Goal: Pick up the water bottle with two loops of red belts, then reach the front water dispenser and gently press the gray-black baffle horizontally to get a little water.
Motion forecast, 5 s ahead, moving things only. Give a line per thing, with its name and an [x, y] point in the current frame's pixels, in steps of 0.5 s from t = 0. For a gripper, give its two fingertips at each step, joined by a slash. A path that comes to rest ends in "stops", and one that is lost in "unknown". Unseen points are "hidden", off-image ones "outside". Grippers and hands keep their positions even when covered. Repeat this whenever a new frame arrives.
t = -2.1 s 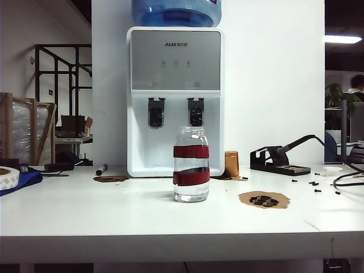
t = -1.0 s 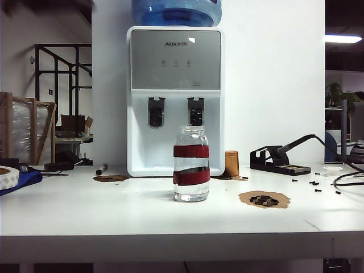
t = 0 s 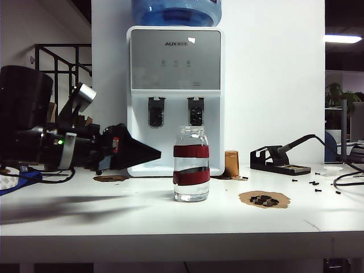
clear water bottle with two red bands: [191, 165] [192, 164] [193, 164] [189, 161] [168, 149] [154, 139] [148, 136] [154, 131] [154, 131] [153, 134] [150, 138]
robot's left gripper: [143, 158]/[163, 154] [169, 160]/[193, 163] [187, 164]/[213, 167] [185, 171]/[206, 174] [162, 152]/[184, 154] [148, 143]/[170, 144] [140, 147]/[162, 148] [144, 139]/[166, 139] [144, 140]/[166, 139] [147, 140]/[168, 139] [147, 133]/[168, 132]

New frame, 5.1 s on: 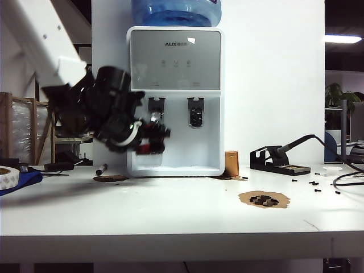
clear water bottle with two red bands: [150, 139] [147, 133] [152, 145] [155, 153] [163, 164] [168, 170] [170, 171] [170, 172] [167, 172] stops
robot's left gripper: [142, 148]/[163, 147] [136, 137]/[159, 136] [145, 155]/[169, 155] [148, 163]/[172, 163] [161, 176]/[185, 178] [161, 181]/[185, 185] [162, 185]/[185, 191] [161, 186]/[184, 193] [147, 207]/[179, 219] [140, 212]/[171, 226] [78, 202]/[110, 216]

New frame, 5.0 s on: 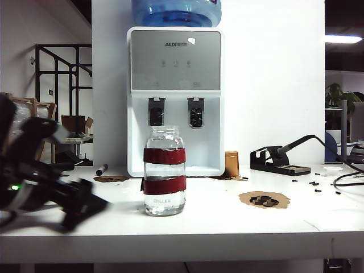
robot's left gripper: [75, 200]/[106, 214] [21, 125]/[24, 126] outside outside outside outside outside outside stops

